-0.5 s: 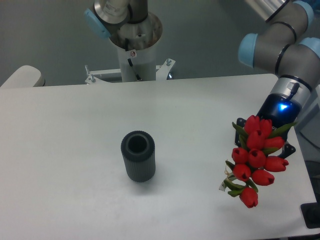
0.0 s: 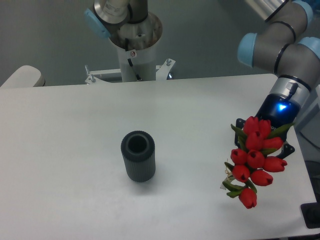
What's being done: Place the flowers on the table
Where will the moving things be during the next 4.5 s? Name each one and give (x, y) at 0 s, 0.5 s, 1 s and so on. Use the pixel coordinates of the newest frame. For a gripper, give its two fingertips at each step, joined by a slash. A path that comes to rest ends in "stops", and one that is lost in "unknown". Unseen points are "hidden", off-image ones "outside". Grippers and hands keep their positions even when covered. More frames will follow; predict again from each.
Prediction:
red tulip bouquet: (256, 160) (255, 158) (254, 157) (229, 155) (222, 151) (220, 154) (220, 159) (211, 161) stops
gripper: (251, 175)/(236, 166) (252, 173)/(237, 165) (261, 165)/(245, 159) (241, 158)/(228, 153) (234, 147)/(222, 142) (232, 149)/(221, 144) (231, 156)/(221, 150) (246, 166)/(222, 152) (267, 184)/(238, 168) (284, 193)/(252, 173)

